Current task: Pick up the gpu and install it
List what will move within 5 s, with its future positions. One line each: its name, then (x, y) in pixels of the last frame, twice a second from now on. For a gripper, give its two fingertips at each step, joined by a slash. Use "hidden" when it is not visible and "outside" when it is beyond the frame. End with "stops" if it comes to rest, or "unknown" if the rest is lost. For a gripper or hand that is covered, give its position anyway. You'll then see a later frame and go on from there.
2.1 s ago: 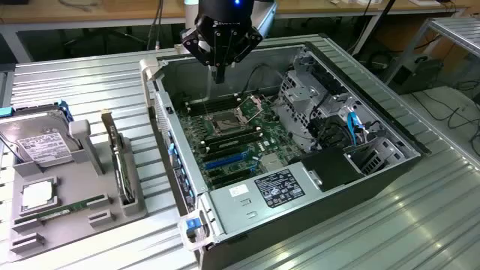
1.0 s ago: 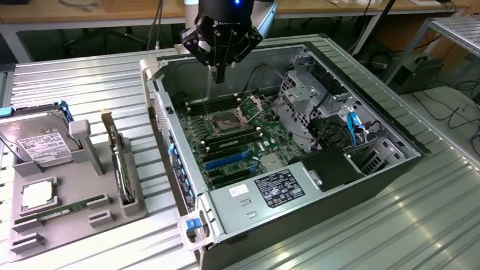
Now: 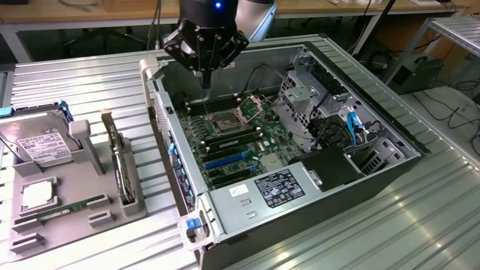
gripper: (203, 86)/(203, 86) (190, 90)/(190, 90) (171, 96)/(171, 96) (158, 103)/(157, 103) (142, 112)/(142, 112) (126, 119)/(126, 120) (111, 126)/(111, 126) (105, 129)/(104, 129) stops

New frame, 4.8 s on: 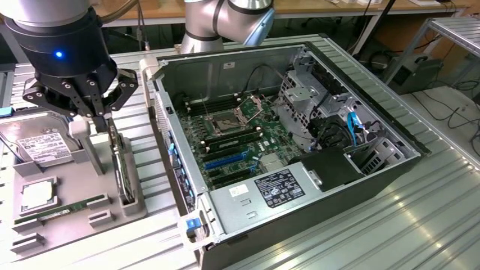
gripper: (105, 129)/(104, 129) (112, 128)/(98, 130) (115, 129)/(92, 133) (117, 144)/(94, 148) (121, 149)/(98, 153) (124, 153)/(102, 158) (125, 157)/(104, 162) (126, 158)/(105, 162) (126, 157)/(106, 161) (127, 159)/(107, 163) (128, 162)/(108, 166)

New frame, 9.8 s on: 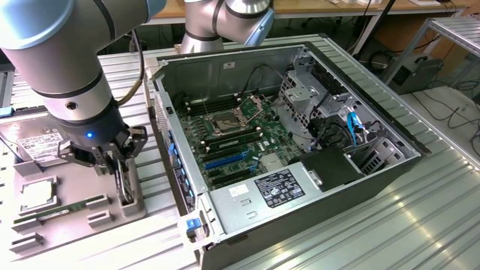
graphics card: (120, 162) (120, 162) (120, 162) (120, 162) (119, 159) (117, 154) (116, 149) (114, 144) (113, 137) (114, 128) (120, 118)
gripper: (127, 169)/(114, 172) (125, 169)/(116, 171) (126, 169)/(116, 171) (127, 168)/(117, 171) (127, 166)/(118, 169) (126, 162)/(117, 165) (123, 155)/(114, 157) (121, 147)/(111, 149) (120, 139)/(109, 141) (121, 127)/(110, 130) (126, 114)/(115, 117)

